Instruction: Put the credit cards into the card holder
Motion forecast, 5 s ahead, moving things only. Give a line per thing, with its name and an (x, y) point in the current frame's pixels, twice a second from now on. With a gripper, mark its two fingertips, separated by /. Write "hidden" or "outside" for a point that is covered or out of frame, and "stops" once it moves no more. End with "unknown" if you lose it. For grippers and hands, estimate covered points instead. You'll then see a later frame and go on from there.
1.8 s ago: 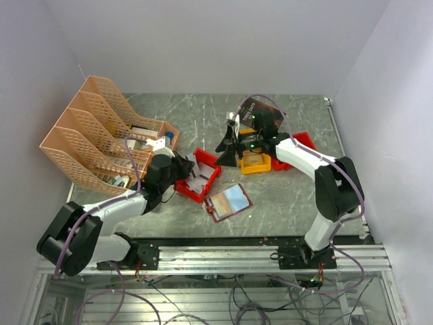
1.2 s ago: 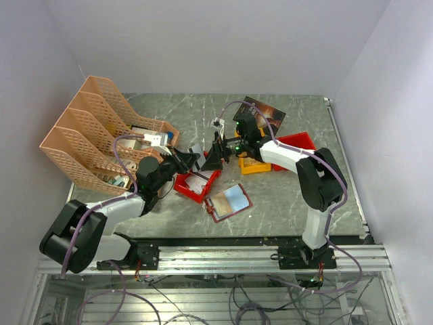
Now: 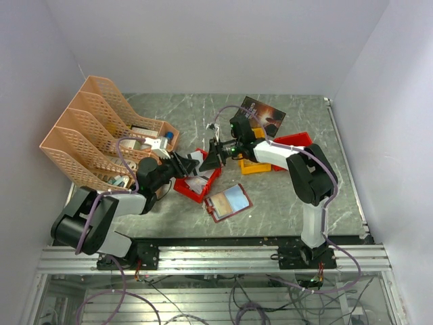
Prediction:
silver credit card with black stripe: (196, 162) (196, 161) (196, 162) (197, 162) (197, 162) (197, 162) (197, 163) (197, 165) (196, 166) (194, 165) (187, 158)
robot's left gripper: (194, 162)/(198, 162) (184, 165)/(191, 165) (185, 170)/(189, 171) (189, 174)/(191, 174) (189, 173)/(190, 174) (190, 173)/(191, 173) (192, 174)/(192, 174) (193, 176)/(193, 176) (190, 173)/(190, 173) (187, 172)/(187, 172) (183, 169)/(183, 169)

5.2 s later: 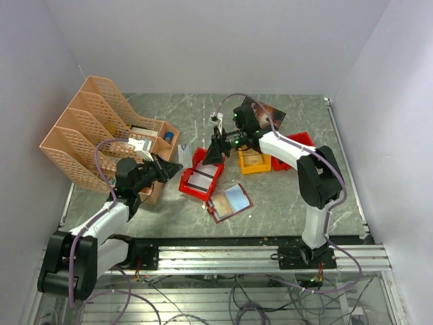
silver credit card with black stripe: (185, 155) (187, 150) (195, 146) (206, 141) (219, 148) (222, 153) (223, 157) (230, 180) (236, 196) stops
robot's left gripper: (181, 166)/(181, 166) (185, 161)/(185, 161) (192, 154)/(192, 154) (203, 151)/(203, 151) (213, 159)/(213, 159) (215, 164)/(215, 164) (211, 167)/(213, 168) (187, 180)/(192, 182) (198, 197)/(203, 198) (218, 213)/(224, 213) (226, 202)/(226, 202)
robot's right gripper: (203, 163)/(205, 156) (217, 152)/(218, 141) (226, 144)/(224, 139) (228, 141)/(226, 141) (228, 143)/(226, 142) (226, 145)/(225, 145) (224, 147)/(224, 147) (232, 171)/(231, 170) (238, 192)/(238, 192) stops

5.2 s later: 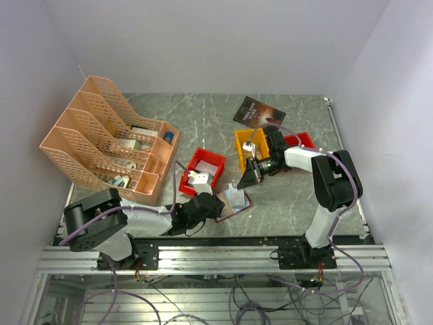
silver credit card with black stripe: (237, 195) (235, 197) (234, 198) (234, 200) (232, 201) stops
robot's left gripper: (224, 203)/(224, 203) (220, 207)/(220, 207) (218, 208)/(218, 208) stops
robot's right gripper: (237, 187)/(238, 187) (237, 189)/(237, 189) (235, 192)/(236, 192) (235, 192)/(235, 192) (233, 194)/(233, 194) stops

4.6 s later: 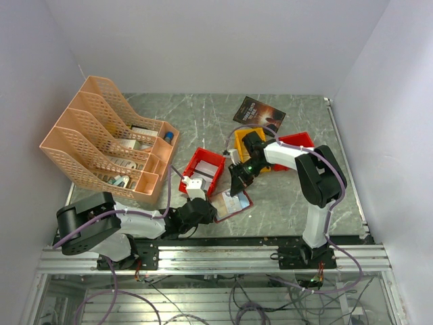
robot's left gripper: (216, 209)/(216, 209) (216, 209)/(216, 209) (216, 209)/(216, 209) (223, 206)/(223, 206) (240, 201)/(240, 201) (241, 201)/(241, 201) (239, 197)/(239, 197) (236, 198)/(241, 196) (233, 198)/(240, 196) (232, 199)/(239, 196) (225, 198)/(232, 195)

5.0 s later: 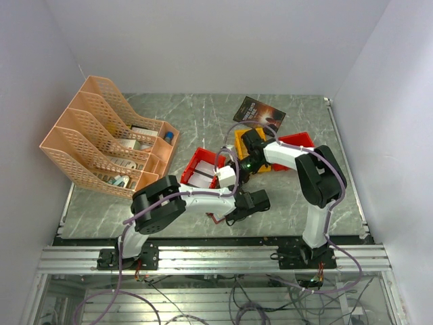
robot's left gripper: (226, 199)/(234, 196) (219, 198)/(227, 195) (214, 207)/(217, 207) (201, 216)/(201, 216) (207, 213)/(207, 213) (210, 210)/(210, 210) (203, 214)/(206, 214) (199, 206)/(217, 212) (202, 205)/(212, 210) (206, 205)/(216, 210) (211, 207)/(212, 208)
robot's right gripper: (226, 192)/(228, 190) (229, 191)/(231, 189) (231, 189)/(232, 188) (228, 197)/(228, 197) (225, 200)/(225, 199) (224, 200)/(225, 199) (225, 193)/(225, 193) (227, 195)/(228, 195) stops

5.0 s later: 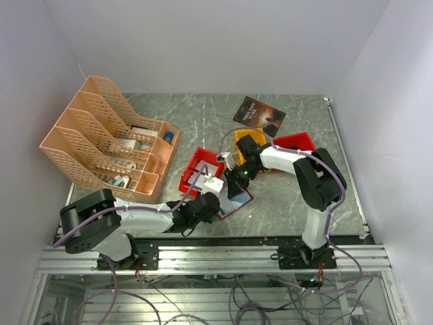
robot's left gripper: (211, 207)/(213, 208) (207, 209)/(207, 209) (210, 207)/(210, 207) (220, 197)/(220, 197) (236, 195)/(236, 195) (244, 203)/(250, 208) (241, 198)/(250, 204) (212, 212)/(222, 214) (215, 215)/(226, 214) (222, 213)/(233, 209) (231, 211)/(234, 209)
robot's right gripper: (228, 198)/(229, 197) (227, 198)/(228, 197) (243, 184)/(245, 182) (245, 191)/(246, 191) (240, 196)/(241, 195) (245, 187)/(246, 187) (238, 189)/(238, 188) (232, 197)/(232, 197) (236, 197)/(237, 197) stops

